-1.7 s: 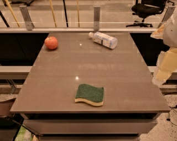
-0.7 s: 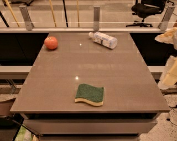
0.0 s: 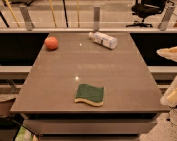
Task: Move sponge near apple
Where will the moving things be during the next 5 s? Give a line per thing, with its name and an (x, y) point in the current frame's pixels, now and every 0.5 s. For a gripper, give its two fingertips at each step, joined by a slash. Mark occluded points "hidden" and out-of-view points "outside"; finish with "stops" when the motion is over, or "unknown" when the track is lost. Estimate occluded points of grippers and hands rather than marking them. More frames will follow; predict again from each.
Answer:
robot gripper: (157, 51)/(162, 102) (155, 58)/(155, 109) (153, 64)/(143, 112) (152, 68)/(135, 113) (145, 69)/(131, 112) (135, 70)/(124, 110) (127, 70)/(119, 109) (120, 71)/(114, 111) (114, 72)/(109, 112) (109, 72)/(104, 113) (104, 74)/(100, 113)

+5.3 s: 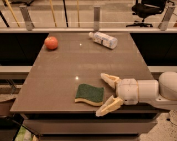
green and yellow sponge: (90, 95) (89, 94) (88, 93) (88, 92) (88, 90) (88, 85) (87, 73) (87, 60) (87, 52) (87, 44) (84, 42)
robot gripper: (101, 75)/(97, 114) (98, 78)/(95, 109) (96, 81)/(92, 104) (94, 83)/(91, 100) (94, 82)/(91, 98) (94, 77)/(90, 93) (95, 66)/(89, 81) (94, 53)/(87, 67) (92, 45)/(87, 58) (91, 36)/(86, 49) (89, 34)/(84, 46)

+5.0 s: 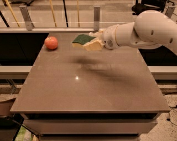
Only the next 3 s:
green and yellow sponge: (84, 42) (77, 45) (71, 48) (67, 49) (63, 51) (63, 50) (64, 50)
robot gripper: (89, 34)/(84, 46) (83, 39)/(76, 49) (78, 42)/(71, 51) (74, 44)/(67, 53) (69, 45)/(63, 55) (70, 45)/(64, 54) (71, 44)/(64, 53)

